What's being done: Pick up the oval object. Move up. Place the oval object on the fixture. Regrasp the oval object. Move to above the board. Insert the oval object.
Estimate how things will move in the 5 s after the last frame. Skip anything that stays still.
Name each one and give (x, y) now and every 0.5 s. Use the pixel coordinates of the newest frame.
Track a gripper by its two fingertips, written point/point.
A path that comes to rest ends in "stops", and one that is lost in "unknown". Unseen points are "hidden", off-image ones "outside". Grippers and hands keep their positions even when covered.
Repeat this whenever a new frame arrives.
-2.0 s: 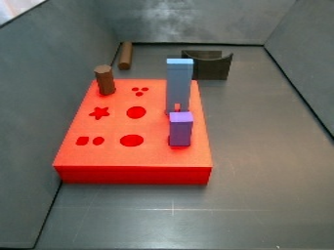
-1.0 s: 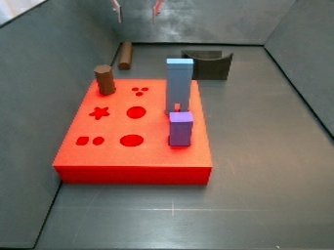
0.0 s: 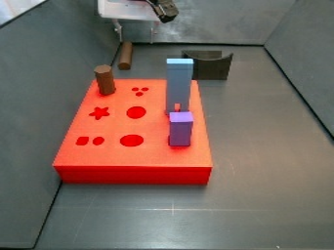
brown oval peg: (126, 55) (126, 55) (127, 55) (127, 55) (130, 55) (131, 54) (132, 51) (132, 46) (132, 41) (132, 35) (131, 30)
gripper: (151, 42)/(125, 41) (149, 49)/(124, 48) (149, 53)/(124, 51) (146, 50)/(121, 50) (146, 53)/(121, 53) (139, 52)/(127, 52) (140, 51)/(129, 51) (140, 46)/(129, 46) (140, 39)/(129, 39) (141, 33)/(129, 34) (141, 28)/(129, 28)

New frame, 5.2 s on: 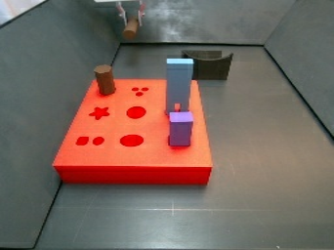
brown oval peg: (131, 28) (131, 23) (130, 16) (128, 7) (127, 1) hidden hidden hidden (181, 0) (187, 0) (197, 0)
gripper: (141, 26)/(129, 27) (141, 22)/(128, 22) (140, 15)/(128, 16) (139, 5)/(126, 6) outside outside outside outside outside (199, 2)/(184, 2) (210, 3)/(194, 2)

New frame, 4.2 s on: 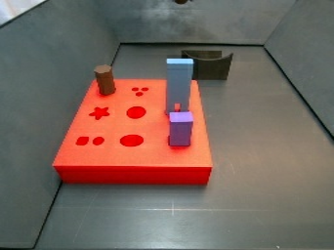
brown oval peg: (181, 0) (191, 0) (201, 0) (206, 12) (207, 33) (208, 45) (208, 50) (208, 56) stops
gripper: (193, 1)/(177, 1) (204, 2)/(189, 2) (213, 3)/(198, 3) (214, 20)/(199, 20) (212, 45)/(198, 44) (212, 61)/(199, 60) (222, 55)/(193, 54) (227, 33)/(195, 33) (218, 25)/(186, 24) (200, 25)/(167, 24) (183, 38)/(151, 36)

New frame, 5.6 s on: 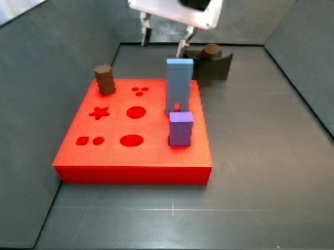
brown oval peg: (208, 56) (208, 56) (208, 56) (208, 56) (208, 56) (208, 56) (208, 56) hidden hidden hidden (212, 32)
gripper: (179, 58)/(149, 48) (176, 60)/(154, 42) (173, 62)/(160, 36) (168, 61)/(165, 28) (163, 61)/(167, 27) (163, 60)/(165, 26) (170, 60)/(170, 25) (187, 60)/(187, 26) (199, 61)/(200, 26) (208, 61)/(210, 27) (214, 40)/(214, 24)

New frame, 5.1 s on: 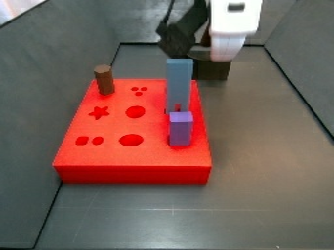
brown oval peg: (212, 32) hidden hidden hidden hidden hidden (143, 0) (144, 0) (153, 1) (157, 4) (158, 15)
gripper: (216, 34)/(216, 18) (222, 6)/outside outside outside outside outside outside outside outside outside outside

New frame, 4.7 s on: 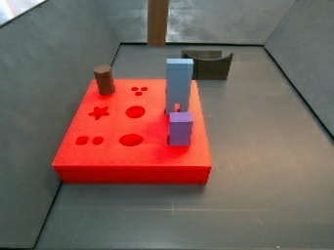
brown oval peg: (158, 5) (157, 21) (157, 37) (156, 52) (149, 70) (120, 91) (133, 96) (133, 94) (128, 96) (124, 97) (125, 105)
gripper: outside outside (174, 2)/outside (166, 31)/(156, 21) (154, 57)/(155, 44) (118, 76)/(125, 61) (131, 81)/(136, 67) (130, 79)/(134, 65) (125, 81)/(130, 66) (117, 83)/(123, 68) (118, 93)/(124, 78)

